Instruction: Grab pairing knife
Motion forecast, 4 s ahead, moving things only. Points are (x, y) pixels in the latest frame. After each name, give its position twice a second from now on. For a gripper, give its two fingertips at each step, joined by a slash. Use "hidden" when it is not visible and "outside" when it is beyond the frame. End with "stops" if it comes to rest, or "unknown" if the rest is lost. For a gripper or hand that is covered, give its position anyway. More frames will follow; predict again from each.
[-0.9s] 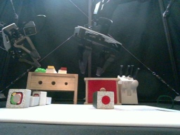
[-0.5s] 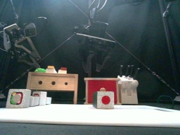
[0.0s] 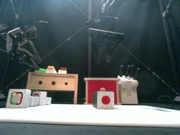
paring knife with black handle: (136, 77) (136, 77) (136, 77) (136, 77) (135, 77) (135, 77) (135, 76) (136, 73) (137, 71)
right gripper: (98, 63)/(108, 62) (109, 65)/(120, 64) (121, 67)/(131, 67) (132, 68)/(143, 69) (133, 71)/(140, 72) (133, 75)/(137, 75) (134, 75)/(136, 76) (135, 73)/(137, 73) (136, 70)/(138, 71)

